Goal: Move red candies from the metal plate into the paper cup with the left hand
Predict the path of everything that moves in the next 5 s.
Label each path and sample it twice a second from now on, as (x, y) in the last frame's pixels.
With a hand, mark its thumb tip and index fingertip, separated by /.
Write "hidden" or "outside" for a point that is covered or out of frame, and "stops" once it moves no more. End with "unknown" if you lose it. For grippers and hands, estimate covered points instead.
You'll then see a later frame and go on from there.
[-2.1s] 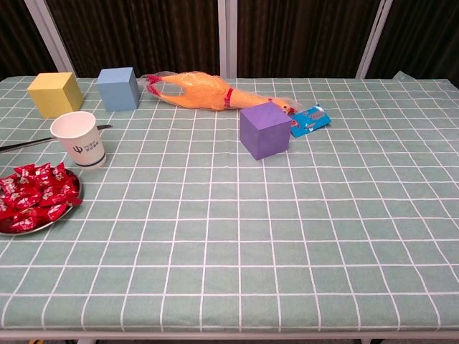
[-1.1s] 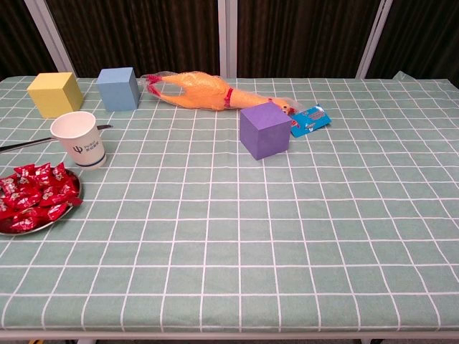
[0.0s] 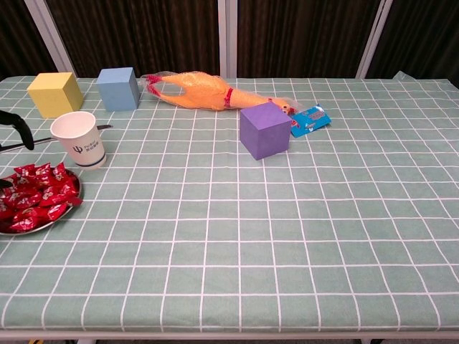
red wrapped candy: (33, 181) (33, 181) (33, 181) (37, 180) (40, 179) (39, 176) (29, 128) (41, 101) hidden hidden hidden
left robot hand: (11, 184)/(32, 148) (28, 186)/(40, 159) (36, 189)/(46, 166) (38, 189)/(44, 170) (40, 185)/(38, 172) (35, 180)/(33, 171) (23, 132)/(20, 123) (36, 104)/(33, 96) (39, 120)/(40, 109) (17, 134)/(24, 119) (0, 170)/(5, 150)

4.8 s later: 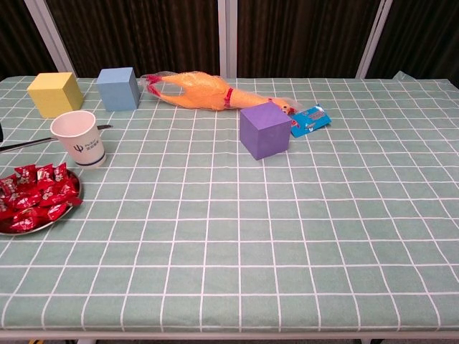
left robot hand: (0, 161)/(1, 141) (0, 190)/(11, 168) (0, 188)/(0, 168) (0, 195)/(4, 177) (4, 168)/(9, 147) (7, 168)/(11, 148) (17, 176)/(20, 155) (21, 181)/(24, 162) (25, 184)/(27, 164) (26, 185)/(25, 165) (26, 182)/(20, 164)

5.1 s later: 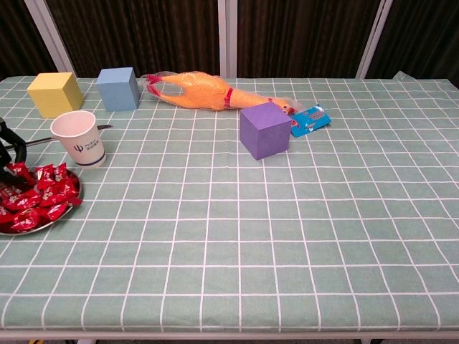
red wrapped candy: (21, 172) (11, 156) (16, 86) (61, 96) hidden hidden hidden hidden hidden hidden hidden
left robot hand: (25, 181)/(19, 163) (20, 166)/(11, 149) (28, 99)/(14, 77) (72, 110)/(63, 90) (67, 125)/(67, 103) (16, 135)/(16, 113) outside (0, 195)/(2, 171) (0, 195)/(3, 175) (7, 197)/(5, 178) (4, 200)/(2, 180)

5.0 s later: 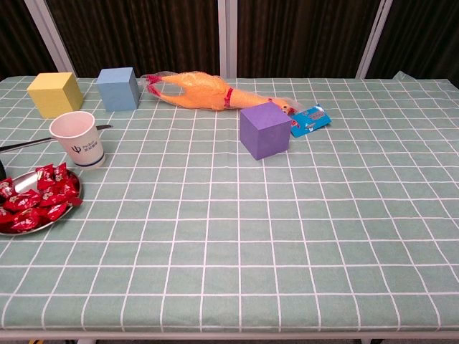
red wrapped candy: (6, 189) (9, 187) (10, 186) (7, 182) (5, 169) (19, 139) (55, 105) (76, 124) (79, 130) stops
left robot hand: (4, 200)/(2, 180) (11, 195)/(9, 177) (10, 197)/(8, 177) (11, 194)/(4, 172) (11, 181)/(2, 160) (25, 152)/(16, 131) (61, 119)/(52, 96) (70, 117)/(67, 99) (21, 157)/(23, 135) (8, 200)/(17, 173) (37, 203)/(44, 179)

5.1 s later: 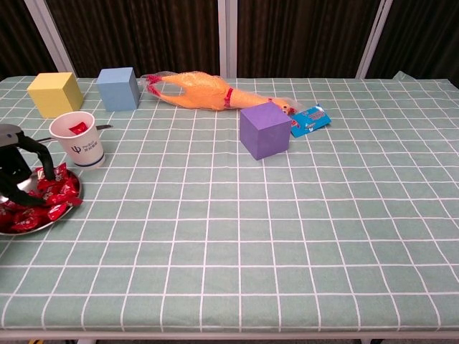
red wrapped candy: (62, 199) (62, 199) (65, 197) (68, 192) (70, 189) (68, 193) (65, 190) (56, 161) (44, 117) (54, 112) hidden
left robot hand: (44, 202)/(51, 179) (47, 206)/(54, 183) (59, 205)/(62, 186) (65, 200)/(67, 184) (67, 197)/(68, 182) (69, 202)/(68, 187) (69, 198)/(64, 183) (60, 169)/(52, 154) (48, 127)/(38, 111) (63, 120)/(58, 103) (56, 126)/(59, 106)

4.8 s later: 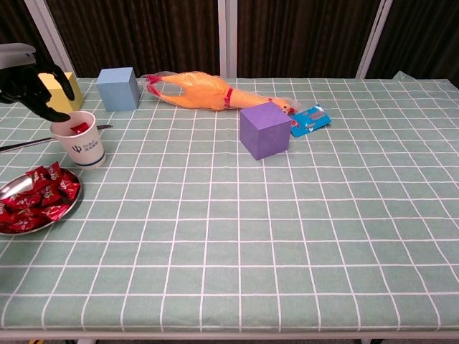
red wrapped candy: (24, 201) (24, 201) (24, 201) (24, 201) (25, 200) (27, 200) (26, 199) (27, 194) (22, 178) (33, 114) (74, 108)
left robot hand: (70, 118)/(72, 100) (34, 138)/(39, 116) (14, 189)/(23, 166) (25, 199)/(30, 180) (25, 201)/(29, 182) (29, 205)/(32, 187) (29, 207)/(29, 189) (27, 201)/(27, 184) (25, 186)/(22, 169) (39, 122)/(33, 103) (79, 115)/(73, 98)

